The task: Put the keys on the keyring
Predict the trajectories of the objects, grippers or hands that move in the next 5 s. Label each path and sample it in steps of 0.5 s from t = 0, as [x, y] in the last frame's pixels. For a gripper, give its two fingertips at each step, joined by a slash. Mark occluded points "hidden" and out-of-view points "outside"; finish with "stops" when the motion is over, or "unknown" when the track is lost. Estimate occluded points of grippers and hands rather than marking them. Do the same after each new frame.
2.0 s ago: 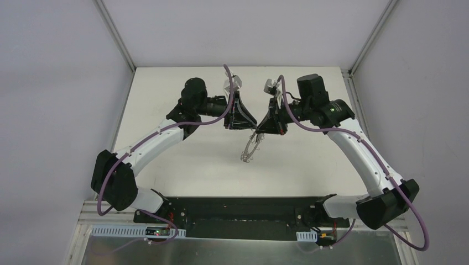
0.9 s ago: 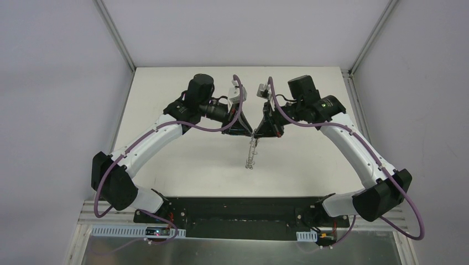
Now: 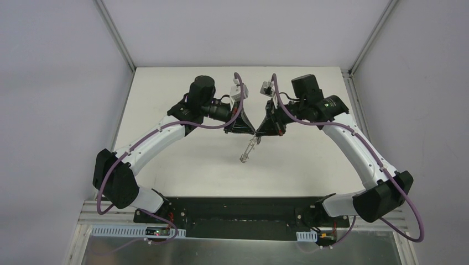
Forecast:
metal keyring disc with small rings: [250, 148] [254, 146] [258, 141] [259, 138] [257, 144] [253, 151] [251, 152] [256, 148] [261, 143] stops
blue-headed key: hidden [254, 134] [249, 128] [245, 127] hidden hidden hidden hidden [243, 135] [248, 130] [256, 129]
black-headed key: [259, 139] [259, 136] [262, 127] [263, 127] [260, 136] [259, 144] [259, 144] [261, 139] [266, 132] stops
robot's left gripper: [257, 130]/[257, 131] [259, 125]/[259, 126] [259, 117]/[259, 118] [260, 118]/[260, 119] [258, 122]/[258, 125] [257, 129]/[257, 135] [257, 132]/[257, 134] [259, 130]/[259, 132] [262, 122]/[262, 123] stops
robot's right gripper: [256, 134]/[256, 134] [259, 130]/[260, 126] [261, 124]/[263, 120] [260, 124]/[260, 123] [259, 130]/[259, 130] [257, 137]/[257, 137] [257, 137]/[257, 137] [260, 133]/[261, 130] [265, 130]/[267, 123] [265, 127]/[265, 127] [265, 130]/[266, 127]

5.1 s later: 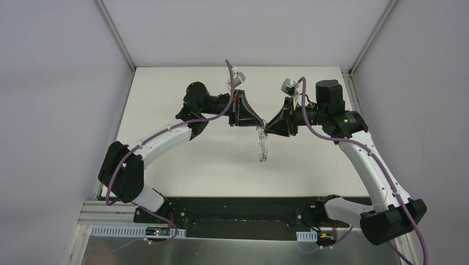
blue-headed key: [258, 129] [251, 130] [247, 131] [250, 131] [248, 139] [249, 141] [254, 137] [258, 133] [249, 128] [255, 128] hidden
robot's left gripper: [264, 120]/[264, 121] [264, 120]/[264, 121] [264, 120]/[264, 121] [264, 120]/[263, 124] [261, 127]/[261, 131] [260, 127]/[260, 131] [261, 128]/[261, 130] [266, 123]/[266, 124] stops
robot's right gripper: [265, 130]/[266, 127] [264, 128]/[264, 126] [264, 127]/[264, 127] [262, 130]/[262, 130] [260, 134]/[260, 134] [260, 134]/[260, 134] [260, 134]/[260, 134] [266, 133]/[266, 131] [268, 136]/[270, 131] [272, 130]/[275, 123] [267, 128]/[268, 123]

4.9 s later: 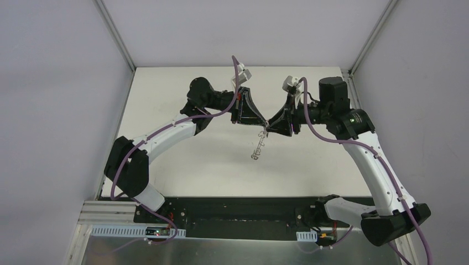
metal keyring disc with small rings: [260, 142] [264, 141] [263, 147] [262, 154] [262, 152] [260, 149] [261, 144] [262, 137] [262, 134] [265, 138] [266, 139]
blue-headed key: hidden [254, 128] [249, 136] [248, 143] [250, 141] [250, 137] hidden hidden hidden hidden [257, 125]
black-headed key: [267, 132] [267, 132] [264, 137] [262, 141] [262, 141] [263, 139] [265, 134] [269, 126] stops
robot's left gripper: [267, 120]/[267, 121] [268, 120]/[267, 121] [265, 122]/[264, 127] [262, 129]/[261, 133] [262, 129]/[262, 133] [263, 129]/[263, 130] [266, 125]/[266, 125] [269, 115]/[269, 116] stops
robot's right gripper: [267, 128]/[269, 123] [267, 126]/[267, 126] [263, 134]/[263, 134] [263, 136]/[263, 136] [262, 136]/[262, 136] [262, 135]/[262, 135] [266, 133]/[267, 131] [269, 135]/[271, 131] [273, 135]/[277, 122] [267, 134]/[272, 122] [267, 127]/[267, 126]

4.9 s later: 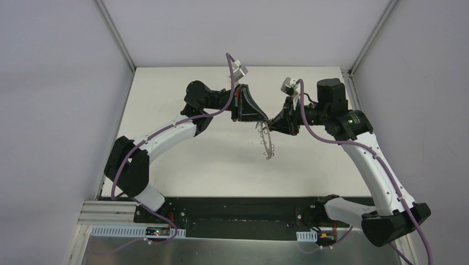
metal keyring disc with small rings: [266, 139] [265, 138] [265, 136] [264, 134] [263, 130] [261, 126] [260, 127] stops
blue-headed key: [257, 125] [256, 124] [256, 123] [254, 121] [254, 118] hidden hidden [260, 118] [256, 119] [254, 117] [263, 118]
black-headed key: [269, 127] [269, 127] [268, 126] [267, 125] [266, 124] [265, 119] [267, 118] [266, 120] stops
robot's left gripper: [268, 116]/[268, 117] [269, 115]/[269, 116] [269, 112]/[268, 112] [268, 109]/[268, 110] [266, 107]/[267, 107] [265, 105]/[266, 105] [266, 103]/[266, 104] [268, 106]/[268, 107] stops
robot's right gripper: [267, 127]/[267, 126] [269, 128]/[269, 128] [269, 127]/[269, 126] [269, 125]/[269, 125] [267, 125]/[267, 124] [264, 127]/[265, 125] [271, 125]/[275, 119] [266, 120]/[269, 116] [266, 120]/[268, 116] [266, 119]/[267, 117] [268, 119]/[270, 115]

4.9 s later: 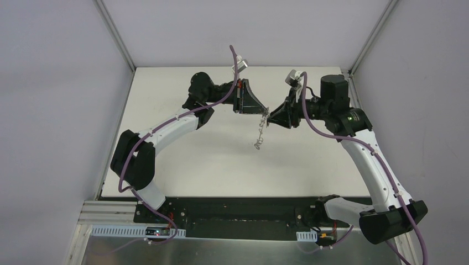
metal keyring disc with small rings: [262, 130] [261, 130] [262, 134] [263, 133] [266, 139] [264, 144] [262, 148] [260, 149] [259, 147] [260, 148] [263, 148]
blue-headed key: [263, 118] [263, 117] [260, 120] [256, 121] [262, 128] [263, 135] [258, 137] [251, 137] [247, 136] [251, 136] [259, 137]
black-headed key: [267, 122] [267, 123] [267, 124] [267, 126] [269, 129] [268, 134] stops
robot's left gripper: [268, 109]/[268, 109] [268, 109]/[268, 110] [269, 111]/[269, 112] [269, 112]/[268, 113] [268, 116]/[267, 118] [263, 123]/[263, 130] [265, 126]/[264, 135] [264, 127]/[264, 131] [265, 128]/[265, 132] [265, 128]/[265, 130] [266, 126]/[267, 127]
robot's right gripper: [268, 119]/[270, 115] [267, 122]/[269, 118] [267, 121]/[268, 118] [268, 119]/[268, 119] [270, 124]/[270, 124] [266, 131]/[266, 131] [264, 133]/[264, 133] [263, 134]/[263, 134] [263, 134]/[264, 134] [264, 134]/[264, 134] [274, 129]/[275, 125]

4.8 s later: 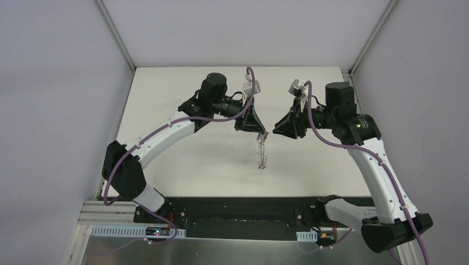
robot's left gripper: [266, 128]/[266, 129] [270, 120]/[269, 121] [270, 120]/[270, 120] [270, 120]/[269, 121] [267, 122]/[267, 123] [265, 125]/[264, 131] [266, 126]/[265, 134] [267, 127]/[267, 131] stops
robot's right gripper: [273, 130]/[275, 126] [273, 130]/[276, 123] [271, 129]/[273, 121] [270, 126]/[270, 126] [270, 128]/[270, 128] [267, 132]/[267, 132] stops

